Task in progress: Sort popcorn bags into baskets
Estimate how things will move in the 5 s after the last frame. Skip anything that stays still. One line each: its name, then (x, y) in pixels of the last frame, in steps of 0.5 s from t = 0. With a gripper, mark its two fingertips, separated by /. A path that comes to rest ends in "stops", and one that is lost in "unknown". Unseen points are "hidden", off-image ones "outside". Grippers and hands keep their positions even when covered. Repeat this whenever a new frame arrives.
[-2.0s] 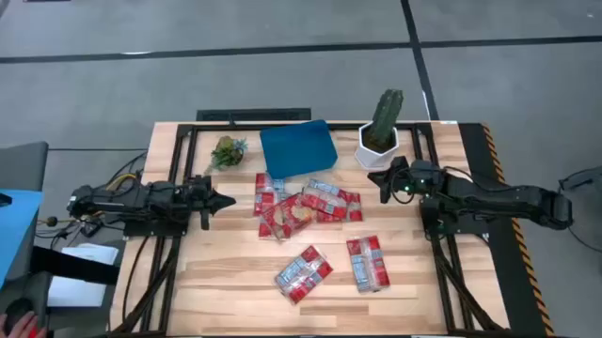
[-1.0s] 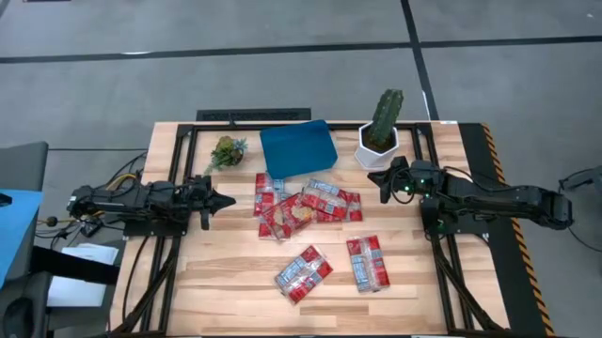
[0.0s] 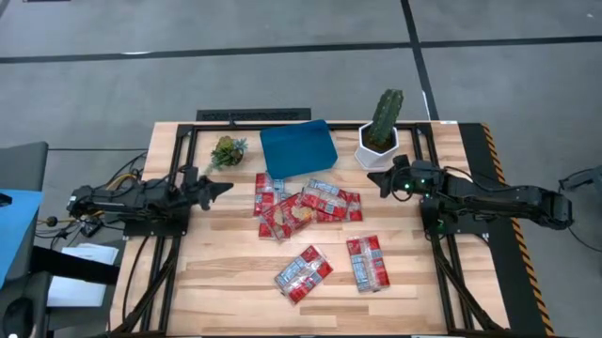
red popcorn bag: (289, 216) (289, 216) (289, 216) (289, 213) (289, 207) (290, 201) (286, 173) (279, 139) (300, 139) (309, 145) (312, 148)
red popcorn bag: (275, 216) (275, 216) (275, 216) (275, 218) (276, 222) (277, 226) stops
red popcorn bag: (317, 207) (317, 207) (317, 207) (318, 205) (320, 201) (322, 198) (323, 176) (313, 197) stops
red popcorn bag: (325, 198) (325, 198) (325, 198) (328, 197) (336, 195) (344, 192) (359, 180) stops
red popcorn bag: (340, 207) (340, 207) (340, 207) (342, 206) (347, 206) (353, 205) (359, 204) stops
robot's left gripper: (233, 185)/(233, 186) (247, 190)/(247, 195) (258, 199)/(266, 204) (270, 208)/(279, 216) (277, 223)/(280, 226) (280, 221)/(280, 221) (275, 178)/(275, 178) (276, 148)/(276, 148) (298, 147)/(298, 146) (305, 149)/(306, 149) (304, 151)/(313, 148)
robot's right gripper: (367, 175)/(368, 174) (366, 181)/(367, 181) (364, 188)/(366, 187) (363, 191)/(367, 190) (363, 191)/(367, 190) (363, 191)/(367, 190) (363, 191)/(367, 189) (364, 188)/(368, 187) stops

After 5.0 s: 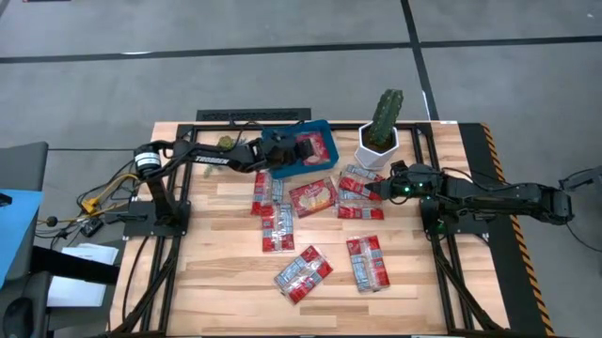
red popcorn bag: (277, 228) (277, 228) (282, 227) (286, 225) (291, 223) (291, 225) (291, 226) (291, 228) (290, 228) (287, 227) (285, 227)
robot's left gripper: (304, 151)/(313, 148) (278, 172)/(288, 174) (247, 215)/(260, 219) (258, 224)/(270, 226) (272, 230)/(279, 230) (281, 226)/(281, 226) (281, 229)/(281, 229) (279, 229)/(279, 229) (276, 227)/(282, 227) stops
robot's right gripper: (365, 185)/(368, 185) (365, 186)/(368, 185) (365, 188)/(369, 187) (366, 189)/(370, 187) (366, 189)/(370, 187) (364, 188)/(368, 187) (356, 203)/(359, 200) (333, 215)/(336, 212) (317, 225)/(319, 223) (304, 226)/(305, 225) (296, 225)/(296, 224)

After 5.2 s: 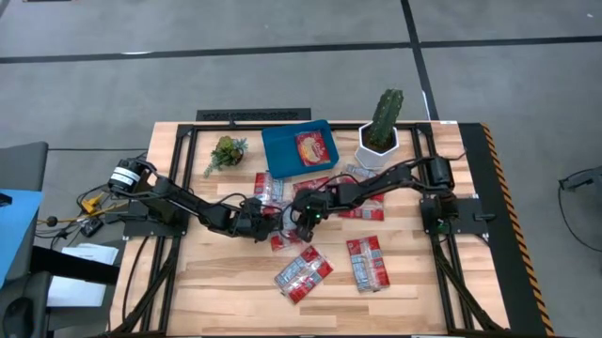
red popcorn bag: (284, 226) (283, 198) (282, 170) (281, 142) (283, 147) (280, 149) (282, 151) (286, 154) (288, 156) stops
red popcorn bag: (267, 193) (267, 193) (267, 193) (267, 193) (267, 193) (267, 195) (267, 195) (267, 195) (270, 195) (276, 194) (280, 201)
robot's left gripper: (276, 221)/(278, 221) (281, 223)/(282, 223) (282, 172)/(282, 172) (276, 140)/(276, 140) (277, 145)/(279, 145) (277, 144)/(279, 144) (276, 147)/(284, 147) (252, 176)/(261, 178) (253, 194)/(264, 194) (262, 200)/(272, 201) (270, 207)/(270, 207)
robot's right gripper: (296, 226)/(296, 225) (314, 204)/(314, 203) (342, 160)/(343, 159) (366, 148)/(367, 147) (364, 149)/(365, 148) (364, 149)/(365, 147) (364, 150)/(364, 149) (361, 158)/(362, 157) (353, 169)/(354, 168) stops

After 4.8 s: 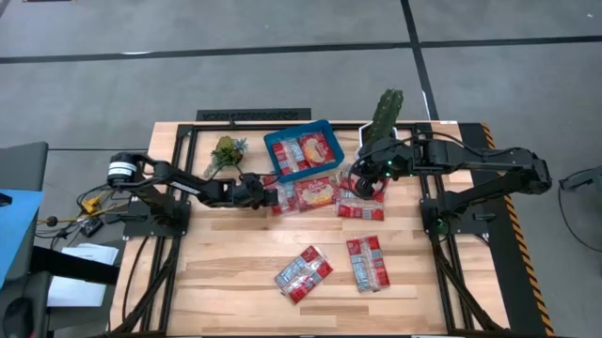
red popcorn bag: (280, 193) (280, 211) (287, 203) (285, 197) (289, 187) (294, 164) (308, 149) (316, 148) stops
robot's left gripper: (267, 203)/(268, 203) (272, 217)/(272, 217) (279, 201)/(279, 201) (274, 187)/(274, 187) (280, 186)/(280, 186) (282, 151)/(282, 151) (304, 140)/(304, 140) (314, 138)/(314, 138) (313, 141)/(316, 141) (316, 149)/(323, 149) (308, 177)/(309, 177)

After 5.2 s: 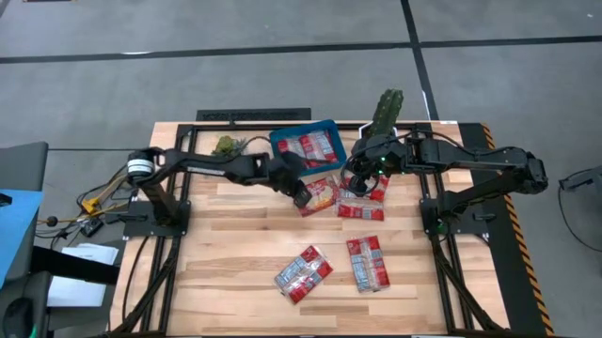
red popcorn bag: (315, 196) (315, 196) (315, 196) (315, 196) (315, 196) (311, 196) (299, 194) (296, 194) (295, 194) (288, 209) (284, 216)
red popcorn bag: (363, 182) (363, 182) (363, 182) (363, 182) (361, 182) (355, 186) (339, 204) (336, 209) stops
red popcorn bag: (360, 205) (360, 205) (360, 205) (360, 205) (360, 205) (356, 209) (337, 229) stops
robot's left gripper: (308, 187)/(308, 187) (297, 179)/(297, 179) (293, 171)/(293, 171) (295, 184)/(295, 184) (283, 177)/(283, 177) (275, 186)/(275, 186) (259, 182)/(260, 182) (264, 191)/(273, 197) (258, 199)/(267, 199) (259, 204)/(267, 202) (260, 215)/(269, 212)
robot's right gripper: (343, 167)/(344, 166) (344, 167)/(344, 166) (344, 168)/(344, 166) (363, 174)/(363, 173) (382, 182)/(382, 182) (368, 199)/(368, 199) (339, 226)/(339, 225) (329, 200)/(329, 200) (311, 188)/(312, 188) (300, 207)/(300, 207) (297, 205)/(297, 205)

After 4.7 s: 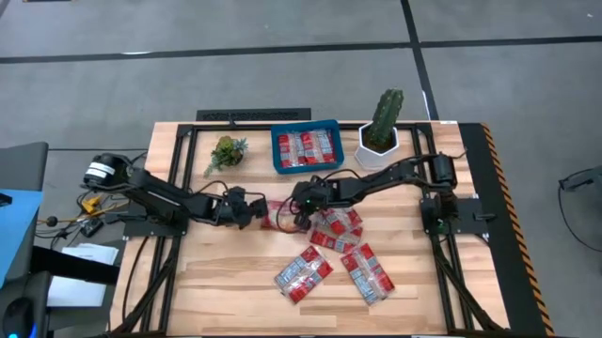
red popcorn bag: (284, 216) (285, 216) (289, 218) (290, 217) (288, 197) (289, 159) (289, 137) (288, 140) (289, 145) stops
robot's left gripper: (260, 211)/(269, 209) (267, 218)/(276, 215) (273, 220)/(278, 219) (278, 221)/(278, 221) (274, 199)/(274, 199) (273, 144)/(273, 144) (283, 118)/(283, 118) (286, 129)/(286, 130) (288, 131)/(288, 133) (289, 113)/(290, 126) (289, 137)/(290, 144)
robot's right gripper: (296, 206)/(296, 205) (298, 208)/(298, 208) (296, 210)/(296, 209) (301, 192)/(301, 191) (320, 157)/(321, 156) (324, 157)/(324, 156) (329, 163)/(330, 162) (330, 165)/(330, 164) (330, 165)/(331, 164) (330, 165)/(331, 164) (360, 193)/(361, 193)

